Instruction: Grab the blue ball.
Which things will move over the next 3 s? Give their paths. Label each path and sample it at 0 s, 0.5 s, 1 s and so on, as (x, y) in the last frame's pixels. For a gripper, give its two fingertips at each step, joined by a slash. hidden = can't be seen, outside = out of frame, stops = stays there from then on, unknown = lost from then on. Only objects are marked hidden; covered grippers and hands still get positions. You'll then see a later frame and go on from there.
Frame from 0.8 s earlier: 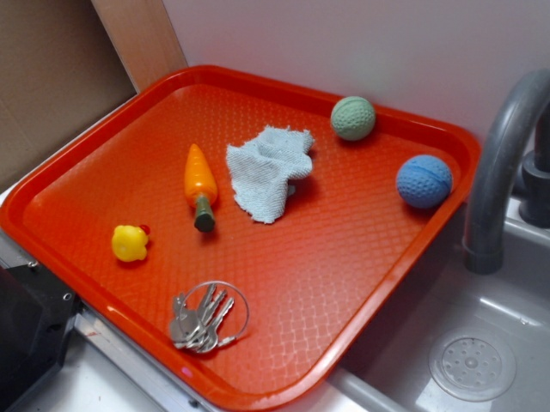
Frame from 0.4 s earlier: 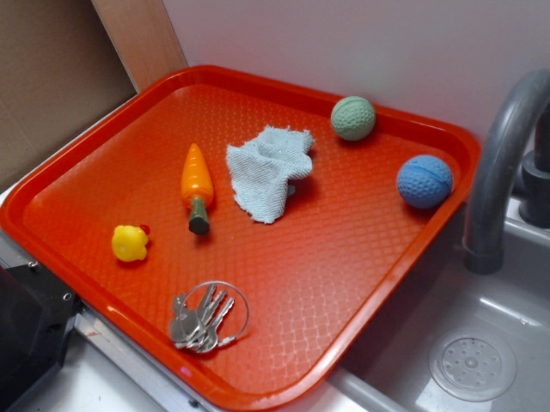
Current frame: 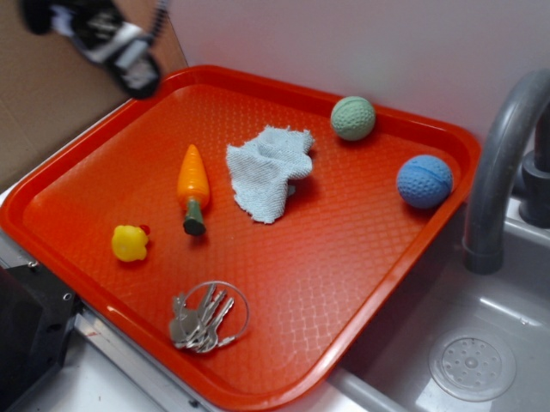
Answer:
blue ball: (425, 182) (425, 182) (425, 182) (425, 182) (312, 124) (171, 51) (87, 7)
robot's right gripper: (114, 57)/(146, 75) (303, 115)/(334, 147) (385, 151)/(419, 190) (415, 162)/(445, 192) (414, 165)/(438, 191) (244, 73)/(275, 99) outside

